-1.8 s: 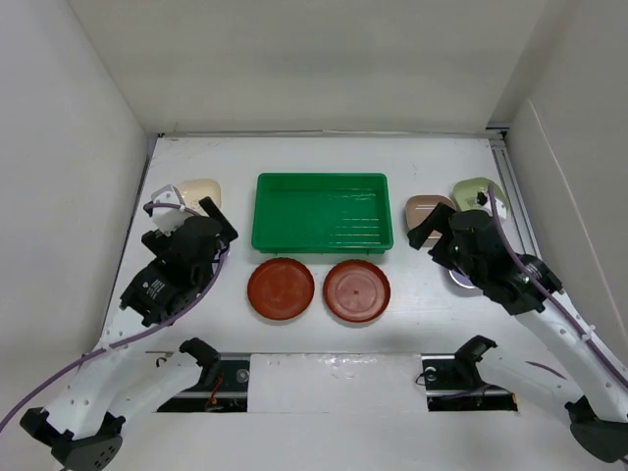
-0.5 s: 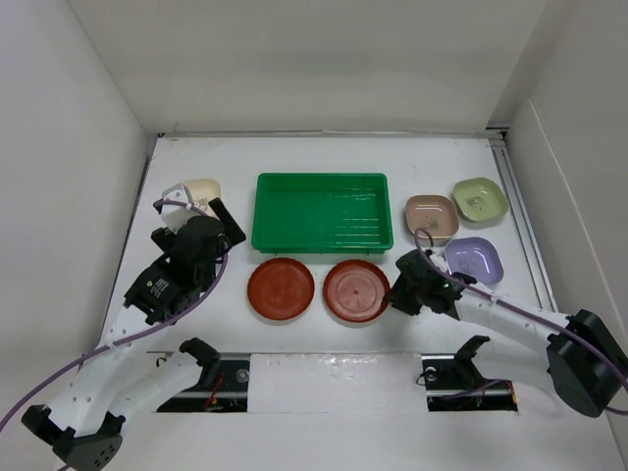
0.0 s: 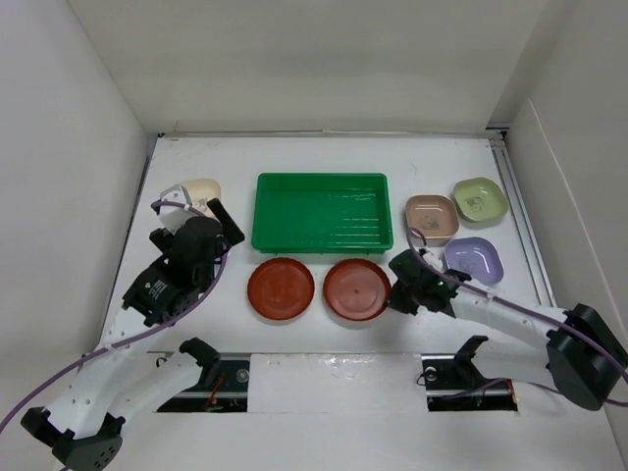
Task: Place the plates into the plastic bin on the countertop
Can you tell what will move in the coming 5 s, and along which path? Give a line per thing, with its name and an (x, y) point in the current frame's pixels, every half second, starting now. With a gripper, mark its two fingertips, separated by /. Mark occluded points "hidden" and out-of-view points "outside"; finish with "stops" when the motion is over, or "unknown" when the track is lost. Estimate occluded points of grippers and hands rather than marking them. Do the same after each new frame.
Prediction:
round red-brown plate: (356, 289) (348, 254) (328, 202) (326, 206) (325, 214) (325, 214) (325, 214) hidden (325, 214) stops
round red-brown plate: (281, 288) (281, 288) (281, 288) (281, 288) (281, 288) (283, 287) (288, 285) (308, 251) (325, 210) stops
robot's left gripper: (193, 239)/(230, 220) (199, 240)/(236, 222) (213, 248)/(248, 230) (227, 272)/(259, 251) (238, 300)/(265, 279) (250, 301)/(260, 293) (259, 300)/(259, 300) (276, 295)/(277, 294) (296, 199)/(297, 198) (291, 205)/(292, 204) (281, 207)/(313, 198)
robot's right gripper: (386, 304)/(386, 304) (380, 268)/(380, 268) (357, 203)/(357, 203) (357, 213)/(357, 213) (339, 203)/(369, 209) (343, 181)/(374, 187) (351, 182)/(382, 188) (362, 175)/(394, 182) (382, 160)/(413, 171) (396, 162)/(426, 174) (397, 176)/(426, 189)

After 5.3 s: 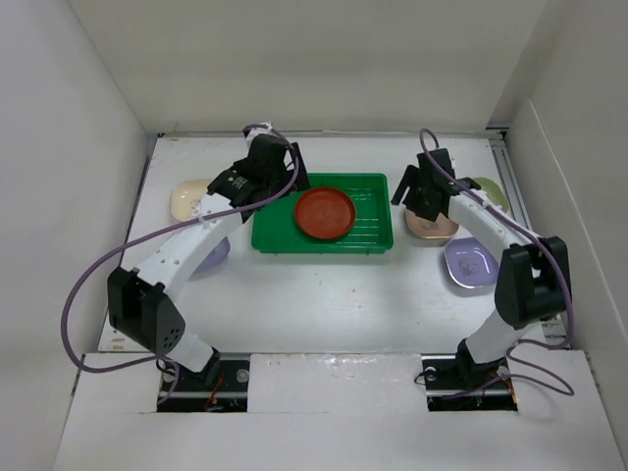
square tan plate: (432, 217) (432, 217) (432, 217) (432, 219) (427, 214) (414, 197) (341, 180) (333, 204) (324, 206) stops
robot's left gripper: (268, 189)/(304, 179) (241, 202)/(278, 192) (240, 208)/(277, 198) (239, 208)/(276, 198) (237, 208)/(275, 198) (234, 208)/(272, 197) (186, 207)/(216, 182) (165, 211)/(194, 185) (139, 221)/(163, 192) (157, 221)/(180, 198) (172, 216)/(175, 213)
robot's right gripper: (394, 202)/(417, 213) (390, 204)/(411, 214) (398, 206)/(419, 217) (402, 215)/(416, 222) (407, 203)/(410, 205) (398, 182)/(398, 182) (315, 170)/(315, 170) (299, 200)/(321, 199) (289, 186)/(325, 184) (291, 247)/(324, 238) (297, 244)/(329, 236)

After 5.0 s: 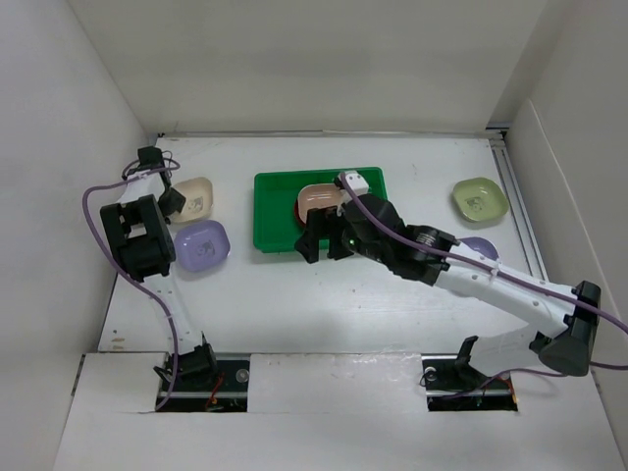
square cream plate: (189, 200) (213, 167) (303, 171) (323, 200) stops
square purple plate: (201, 246) (201, 246) (201, 246) (201, 246) (201, 246) (201, 246) (204, 243) (207, 240) (223, 196) (304, 172) (327, 186)
robot's left gripper: (170, 221)/(178, 213) (184, 179)/(185, 178) (284, 194)/(285, 193) (299, 210)/(300, 210) (276, 201)/(306, 183) (165, 252)/(186, 220) (178, 273)/(193, 246) (192, 264)/(193, 262) (200, 196)/(201, 194) (287, 198)/(287, 197) (302, 207)/(313, 191)
robot's right gripper: (296, 244)/(327, 235) (303, 245)/(336, 238) (357, 210)/(392, 215) (397, 196)/(431, 206) (396, 201)/(429, 210) (358, 216)/(388, 218) (348, 223)/(377, 221) (354, 221)/(382, 219) (371, 206)/(402, 209) (418, 177)/(449, 191) (419, 178)/(448, 192)

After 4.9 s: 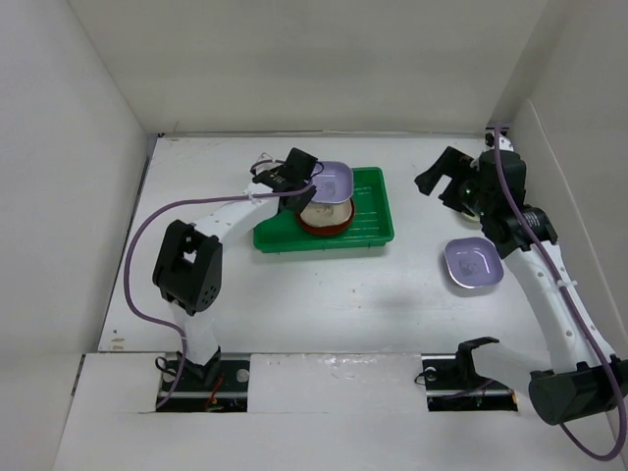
square purple plate: (328, 183) (324, 203) stops
square light green plate: (480, 199) (480, 199) (480, 199) (474, 200) (445, 198) (348, 185) (332, 201) (324, 202) stops
square purple plate: (473, 262) (473, 262) (473, 262) (473, 262) (473, 262) (473, 262) (473, 262) (473, 262) (472, 262) (464, 260) (452, 240)
robot's left gripper: (305, 202)/(309, 196) (302, 194)/(326, 166) (267, 193)/(301, 177) (261, 204)/(296, 191) (258, 208)/(293, 195) (198, 215)/(227, 191) (196, 218)/(227, 196) (193, 219)/(226, 199) (200, 224)/(233, 207) stops
robot's right gripper: (418, 178)/(448, 192) (440, 173)/(468, 192) (451, 173)/(477, 191) (442, 196)/(460, 206) (431, 182)/(431, 182) (331, 167)/(331, 167) (304, 192)/(319, 190) (339, 176)/(375, 179) (427, 238)/(454, 259) (431, 248)/(449, 263) (435, 218)/(437, 219)

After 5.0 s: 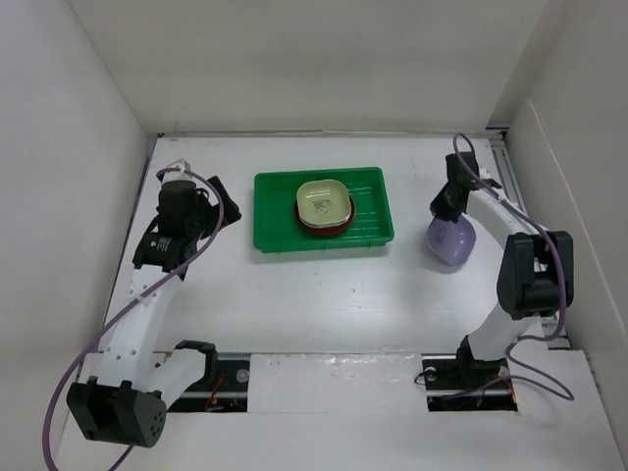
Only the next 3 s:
square purple plate: (451, 239) (385, 172) (340, 198) (324, 201) stops
robot's left gripper: (202, 222)/(235, 206) (198, 225)/(231, 208) (195, 227)/(228, 209) (194, 228)/(227, 210) (181, 229)/(214, 208) (148, 234)/(180, 205) (148, 248)/(179, 219)
robot's right gripper: (435, 214)/(436, 215) (351, 137)/(351, 137) (309, 186)/(317, 185) (287, 174)/(319, 172) (346, 183)/(383, 184) (422, 214)/(459, 223) (447, 225)/(481, 235)

